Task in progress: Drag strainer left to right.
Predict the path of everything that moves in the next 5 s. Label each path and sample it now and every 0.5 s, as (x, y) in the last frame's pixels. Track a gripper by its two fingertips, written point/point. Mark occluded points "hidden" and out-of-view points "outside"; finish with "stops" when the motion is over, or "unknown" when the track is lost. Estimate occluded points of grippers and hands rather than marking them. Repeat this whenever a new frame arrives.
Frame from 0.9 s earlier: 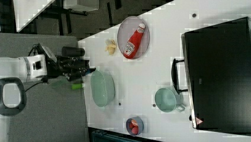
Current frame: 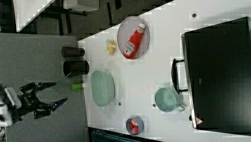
green oval strainer: (103, 88) (103, 88) (103, 88) (103, 88) (104, 88) (105, 89) (108, 88) (115, 86) (122, 84) (132, 82) (135, 81)
robot gripper: (67, 98)/(56, 83) (76, 97)/(69, 83) (86, 96)/(81, 82) (93, 95)/(91, 82) (100, 96)/(97, 81) (106, 96)/(103, 81) (113, 96)/(110, 80) (120, 94)/(118, 77) (127, 92)/(125, 74) (137, 90)/(136, 71) (143, 88)/(141, 71)

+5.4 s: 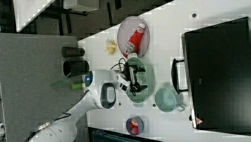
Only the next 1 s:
robot gripper: (148, 86)/(146, 71) (123, 75)/(118, 62) (98, 64)/(91, 53)

